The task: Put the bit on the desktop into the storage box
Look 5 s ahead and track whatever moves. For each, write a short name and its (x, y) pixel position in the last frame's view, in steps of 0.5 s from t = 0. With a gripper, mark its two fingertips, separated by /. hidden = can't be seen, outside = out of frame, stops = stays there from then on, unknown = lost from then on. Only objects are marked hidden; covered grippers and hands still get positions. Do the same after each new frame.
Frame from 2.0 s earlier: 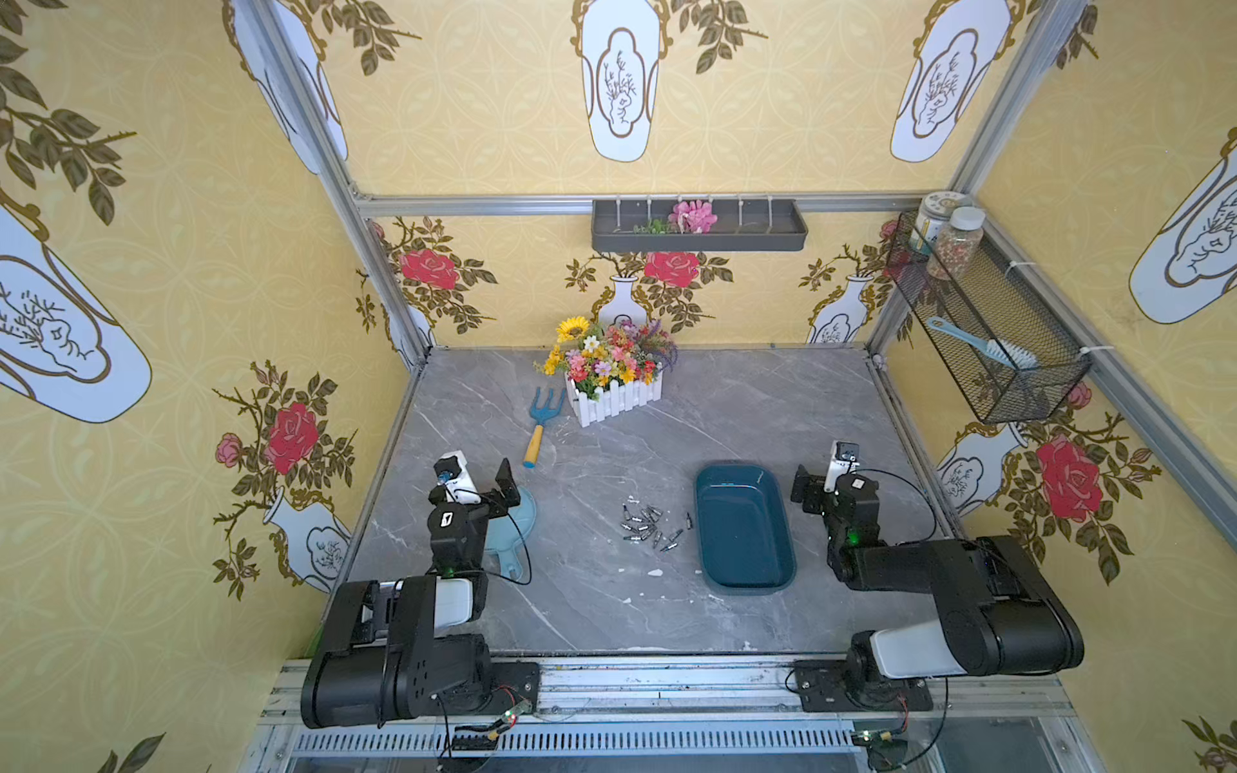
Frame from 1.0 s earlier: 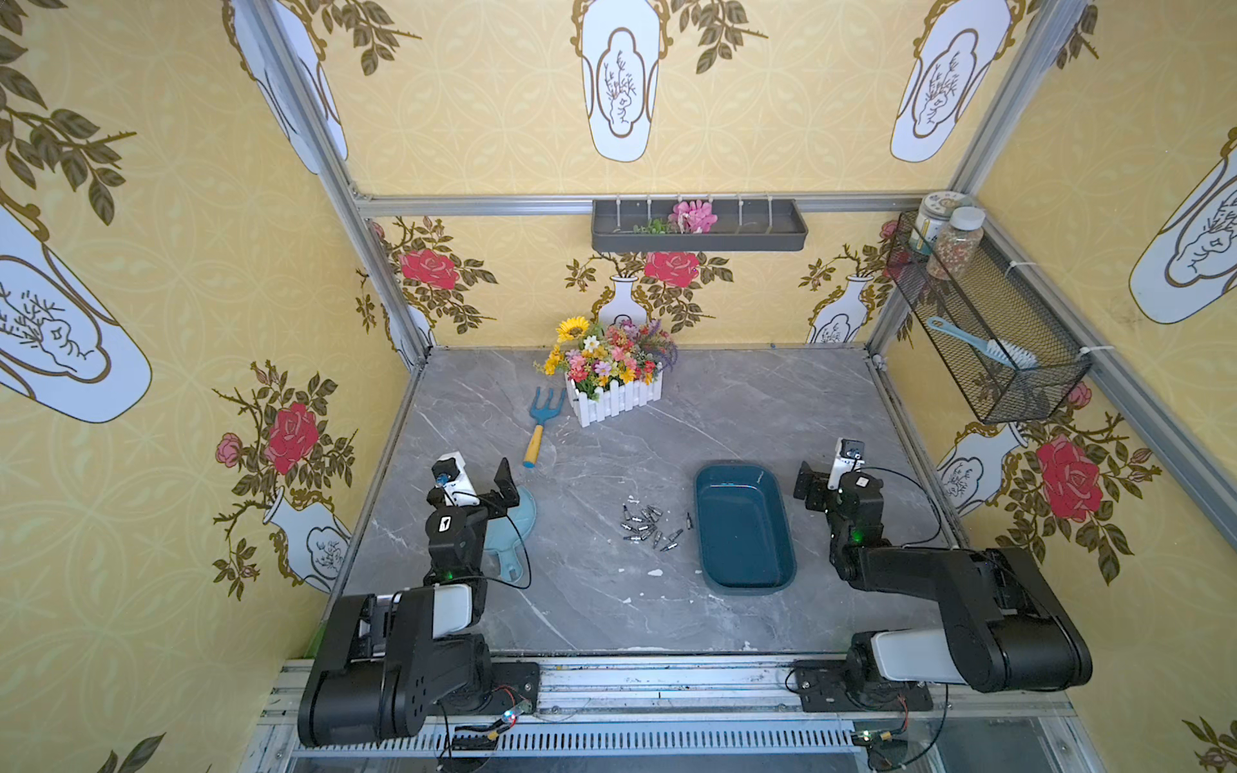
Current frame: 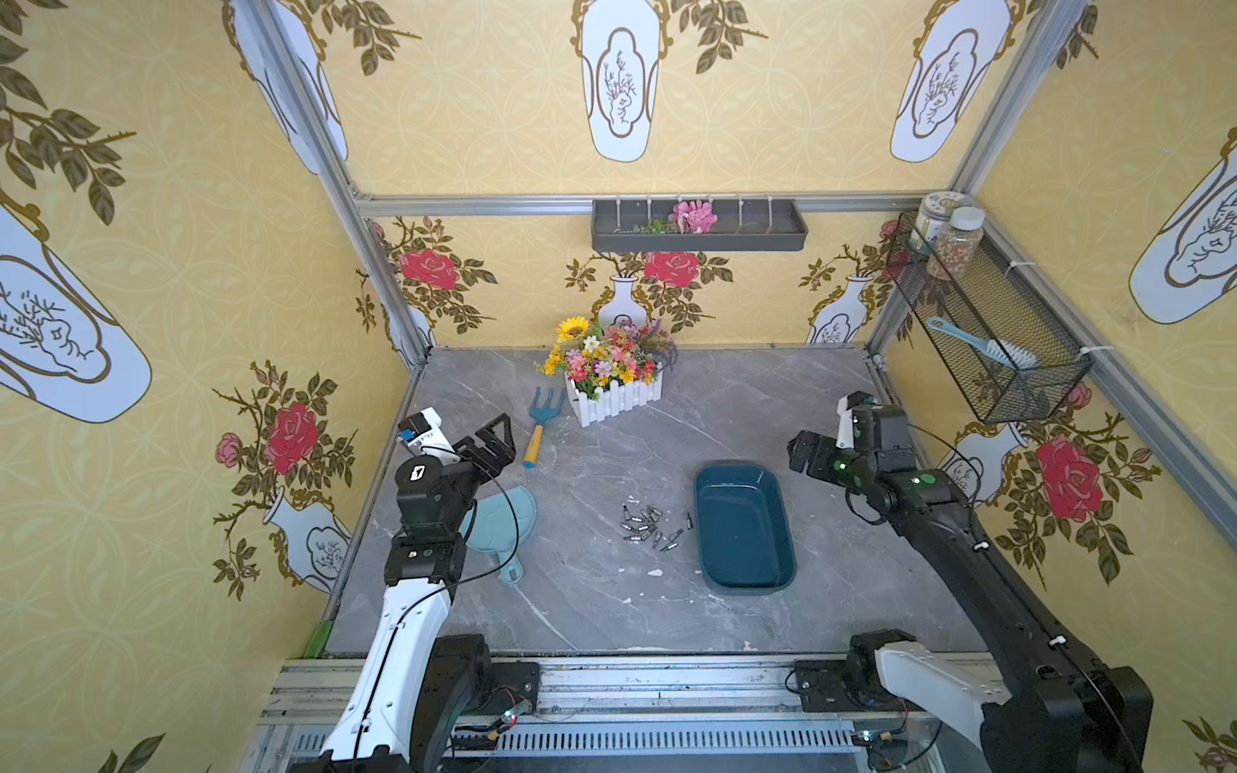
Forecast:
teal storage box: (742, 526) (742, 526) (742, 526) (746, 514) (761, 473) (727, 441) (710, 438) stops
robot's left gripper: (471, 438)/(506, 417) (483, 451)/(517, 429) (480, 453)/(515, 430) (477, 453)/(512, 430) (477, 453)/(513, 430) (482, 454)/(517, 431) (482, 455)/(517, 432) (481, 452)/(517, 430) (487, 451)/(523, 430) (523, 456)/(562, 441) (522, 464)/(562, 449)
robot's right gripper: (789, 446)/(836, 460) (768, 513)/(813, 521) (778, 523)/(794, 526) (786, 515)/(790, 515) (799, 471)/(803, 472) (763, 433)/(766, 434) (741, 434)/(744, 434) (732, 430)/(752, 432) (733, 418)/(762, 419) (696, 452)/(742, 445) (674, 510)/(720, 497)

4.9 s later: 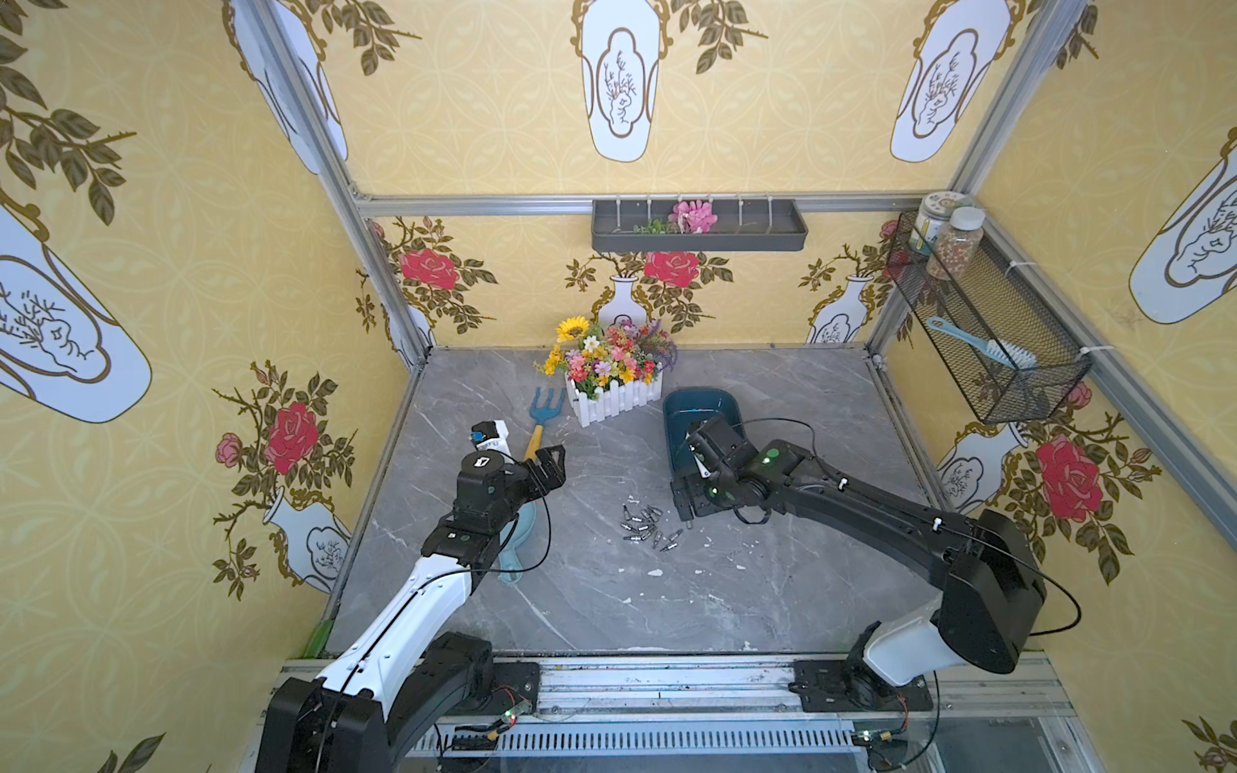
robot's right gripper: (676, 502)/(723, 489) (678, 523)/(714, 514) (684, 526)/(703, 521) (688, 525)/(699, 523) (688, 525)/(696, 523) (688, 524)/(694, 523) (685, 517)/(690, 516) (673, 491)/(679, 490) (680, 469)/(686, 468) stops

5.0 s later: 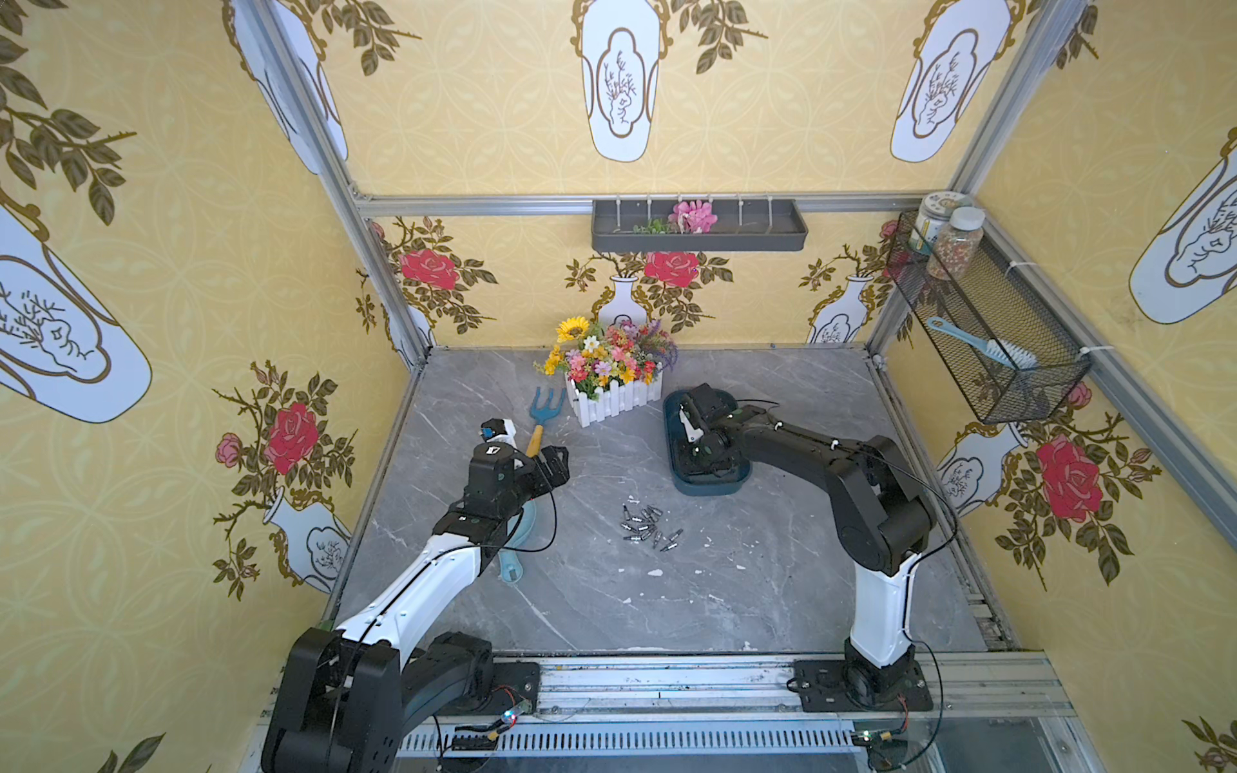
robot's right gripper: (684, 466)/(689, 466) (682, 468)/(691, 467) (678, 461)/(696, 460) (676, 459)/(694, 455) (654, 477)/(670, 468) (645, 496)/(656, 488) (652, 508)/(660, 502) stops

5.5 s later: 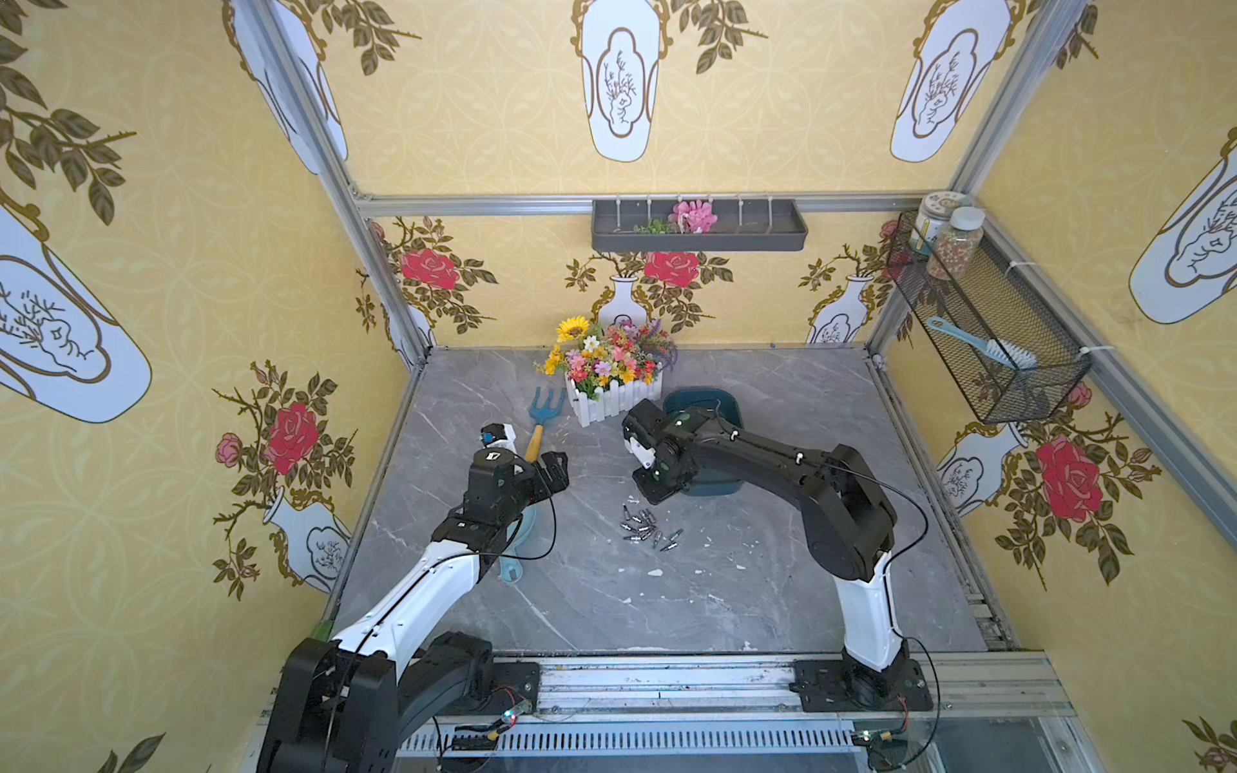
robot's left gripper: (525, 472)/(566, 456) (525, 472)/(566, 456) (526, 471)/(566, 456) (526, 471)/(567, 455) (527, 471)/(567, 455) (528, 473)/(568, 458) (529, 474)/(569, 458) (531, 472)/(570, 458) (552, 476)/(592, 467) (606, 488)/(647, 499) (652, 508)/(684, 524)
robot's right gripper: (652, 495)/(657, 492) (661, 467)/(667, 465) (693, 460)/(699, 459) (697, 462)/(703, 461) (696, 468)/(702, 466) (695, 476)/(701, 475) (692, 477)/(704, 475) (692, 467)/(715, 462) (705, 461)/(746, 452) (753, 452)/(800, 453) (779, 456)/(823, 468)

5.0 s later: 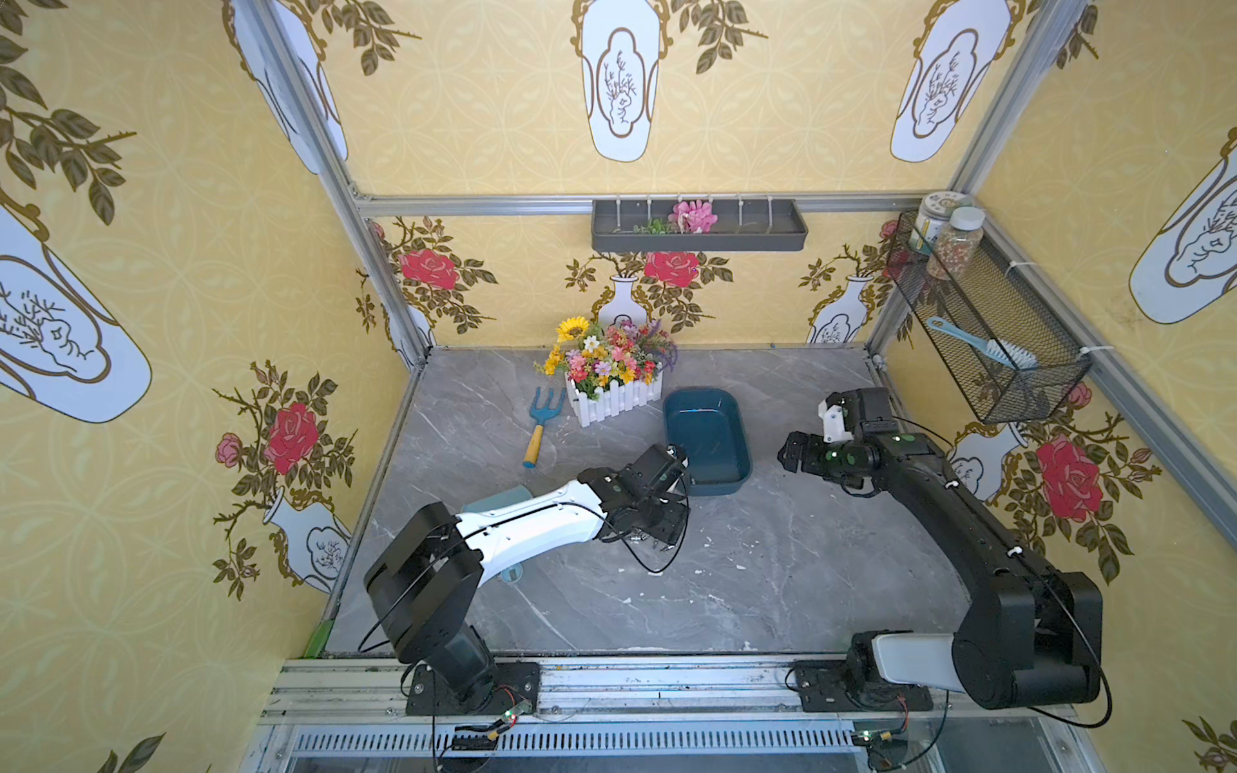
robot's left gripper: (652, 508)/(684, 524) (667, 531)/(686, 543) (671, 531)/(685, 540) (669, 530)/(678, 537) (670, 528)/(675, 532) (670, 528)/(675, 531) (677, 513)/(682, 517) (701, 471)/(706, 475) (706, 453)/(711, 458) stops

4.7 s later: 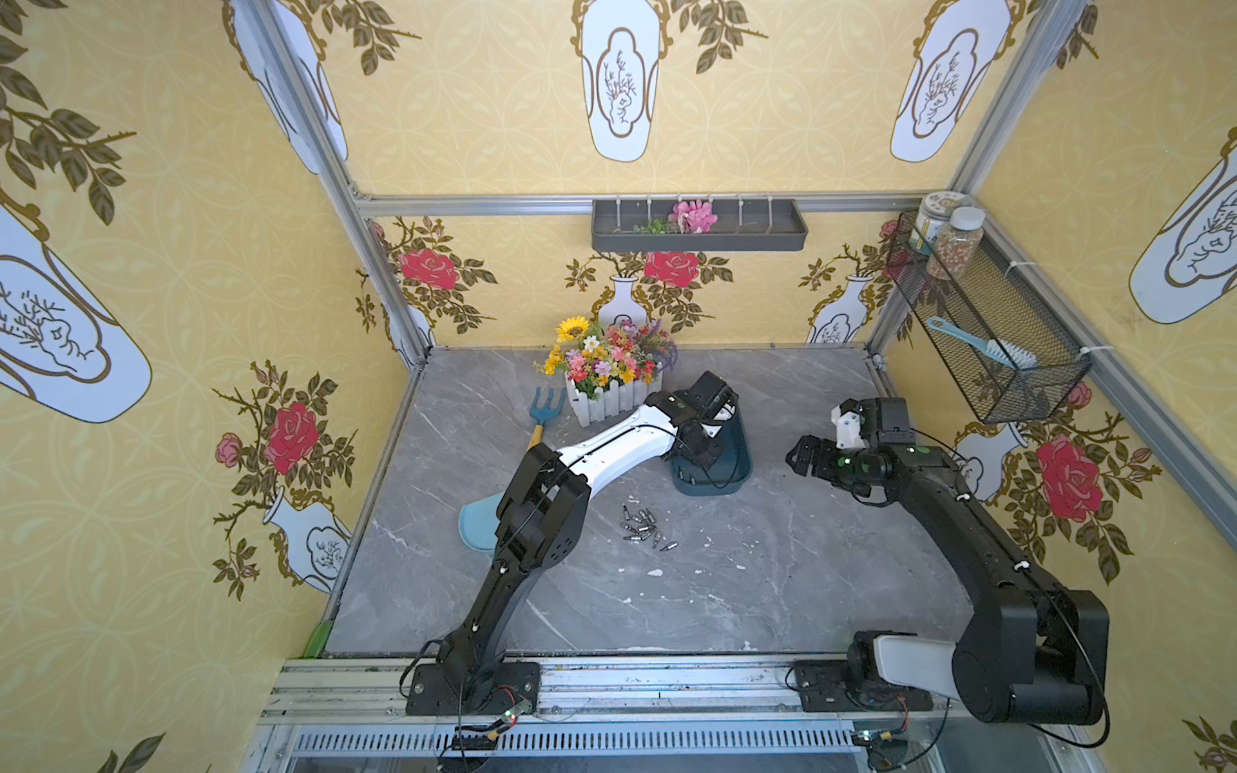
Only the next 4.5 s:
robot's left gripper: (702, 450)/(706, 453) (705, 450)/(710, 453) (701, 439)/(718, 451) (683, 439)/(714, 459) (657, 456)/(698, 486) (649, 495)/(687, 526) (656, 519)/(684, 544) (664, 535)/(677, 546) stops

